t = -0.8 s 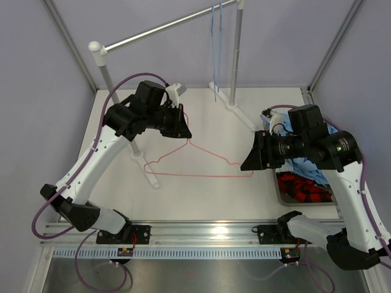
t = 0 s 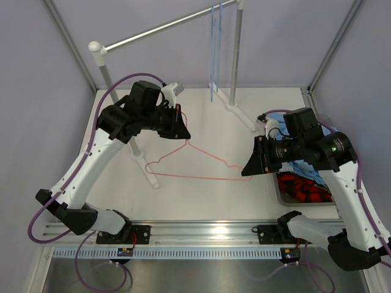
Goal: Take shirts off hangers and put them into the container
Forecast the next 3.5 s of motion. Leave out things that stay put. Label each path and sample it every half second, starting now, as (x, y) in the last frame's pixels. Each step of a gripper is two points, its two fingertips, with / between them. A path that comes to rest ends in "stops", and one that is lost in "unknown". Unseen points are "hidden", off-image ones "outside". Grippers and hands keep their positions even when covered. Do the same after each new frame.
pink wire hanger: (195, 156) (198, 163) (192, 137) (183, 80) (180, 67) (178, 68) (177, 70) (176, 72)
robot's left gripper: (189, 136)/(190, 136) (188, 136)/(194, 137) (170, 129)/(179, 131) (159, 150)/(167, 151) (154, 153)/(163, 154) (155, 156)/(165, 158) (152, 162)/(171, 163) (150, 168)/(170, 168)
robot's right gripper: (242, 173)/(245, 173) (240, 179)/(240, 179) (237, 163)/(237, 163) (226, 107)/(226, 107) (213, 96)/(213, 96) (213, 108)/(225, 106) (222, 136)/(242, 135) (227, 166)/(245, 166)

